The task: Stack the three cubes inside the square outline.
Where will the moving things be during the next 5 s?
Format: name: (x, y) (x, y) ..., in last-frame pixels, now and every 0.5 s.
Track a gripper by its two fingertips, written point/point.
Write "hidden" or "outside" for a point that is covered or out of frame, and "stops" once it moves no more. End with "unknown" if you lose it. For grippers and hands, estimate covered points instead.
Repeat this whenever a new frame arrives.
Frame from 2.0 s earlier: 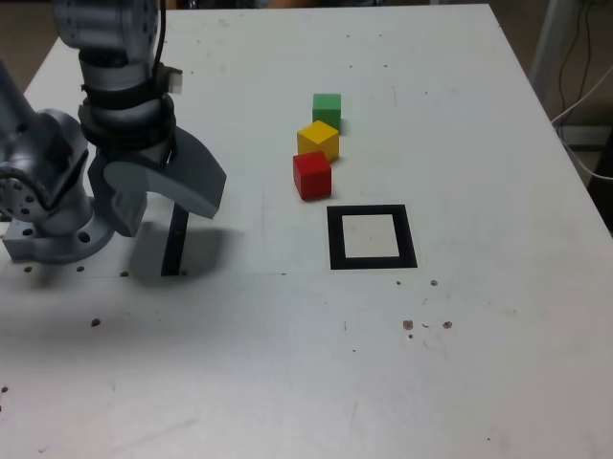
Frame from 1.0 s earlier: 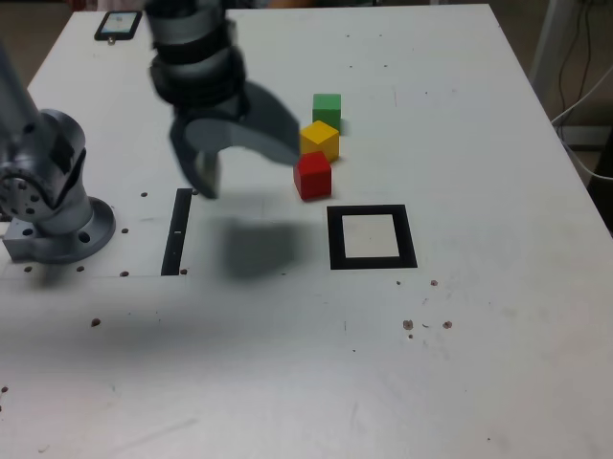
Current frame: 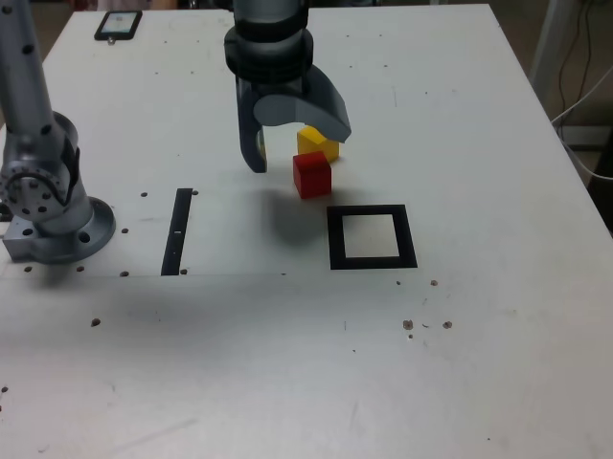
red cube: (312, 175) (312, 175) (312, 175) (312, 175) (310, 174) (308, 174) (304, 173) (302, 173) (333, 168) (361, 206) (358, 213)
gripper: (341, 157)/(262, 159) (335, 174)/(261, 172) (342, 190)/(273, 185) (343, 198)/(279, 190) (344, 194)/(285, 189) (324, 194)/(283, 190) (311, 179)/(290, 179) (307, 176)/(290, 175) (341, 174)/(322, 173) (368, 210)/(349, 209) (365, 217)/(346, 216)

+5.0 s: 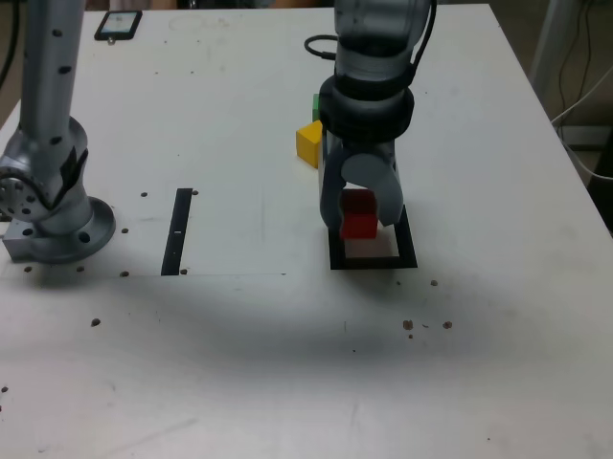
red cube: (358, 213) (365, 224) (359, 228) stops
yellow cube: (317, 144) (317, 144) (317, 144) (317, 144) (317, 144) (317, 144) (317, 144) (317, 144) (318, 143) (322, 138) (325, 132)
gripper: (365, 217)/(346, 216) (390, 231)/(352, 228) (418, 233)/(335, 222) (400, 188)/(310, 179) (341, 122)/(262, 108) (324, 141)/(254, 109) (329, 164)/(269, 123) (337, 181)/(285, 147) (341, 184)/(295, 156) (323, 169)/(302, 158) (327, 163)/(310, 156)

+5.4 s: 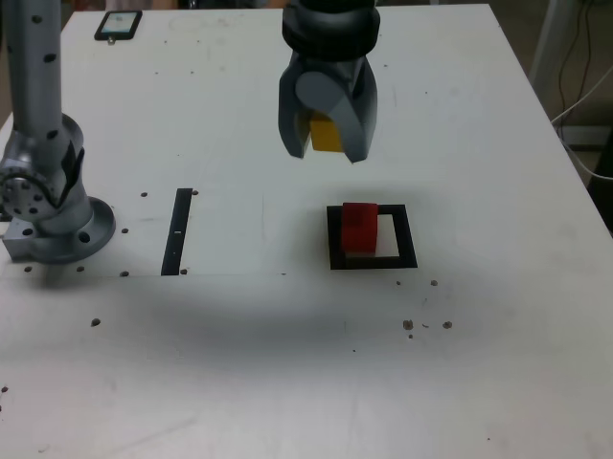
yellow cube: (329, 127) (343, 168) (352, 183) (355, 191) (355, 199) stops
gripper: (336, 155)/(315, 149) (352, 201)/(328, 199) (362, 214)/(336, 211) (368, 222)/(342, 220) (387, 229)/(336, 223) (419, 232)/(334, 222) (407, 174)/(318, 170) (347, 96)/(268, 89) (360, 94)/(291, 85) (361, 126)/(306, 117) (331, 127)/(314, 125)

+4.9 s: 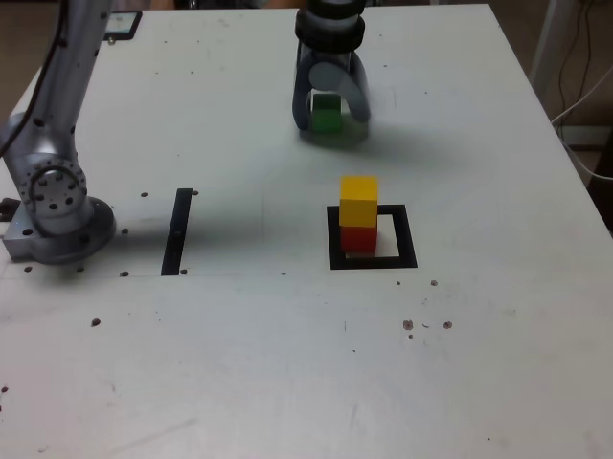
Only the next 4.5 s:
green cube: (327, 114) (324, 115) (337, 104) (347, 123) (356, 150) (352, 160) (353, 169) (355, 173) stops
gripper: (337, 127)/(314, 124) (318, 126)/(311, 125) (327, 114)/(325, 114) (349, 120)/(347, 120) (347, 161)/(345, 161) (334, 168)/(332, 168) (356, 184)/(340, 182) (422, 190)/(334, 180) (414, 173)/(320, 165) (337, 146)/(240, 146)

